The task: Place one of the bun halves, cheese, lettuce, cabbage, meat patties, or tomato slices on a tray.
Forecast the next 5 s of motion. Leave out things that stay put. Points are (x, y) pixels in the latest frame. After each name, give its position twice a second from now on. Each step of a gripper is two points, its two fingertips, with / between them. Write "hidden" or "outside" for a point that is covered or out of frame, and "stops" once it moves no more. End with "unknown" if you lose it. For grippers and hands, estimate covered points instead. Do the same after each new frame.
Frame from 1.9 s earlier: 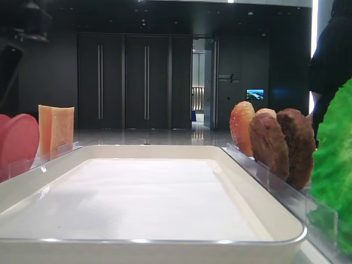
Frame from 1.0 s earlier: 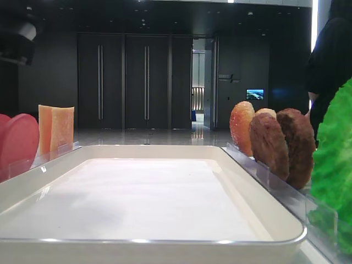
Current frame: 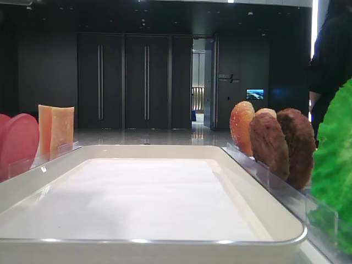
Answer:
bun half with white cut face: hidden hidden (140, 145) (155, 170) (151, 174) (134, 187) (123, 207) stops
black gripper: outside outside (115, 128)/(137, 117) (128, 155)/(150, 143) (114, 164)/(155, 145) (63, 164)/(132, 140) (5, 130)/(71, 117) outside outside outside outside

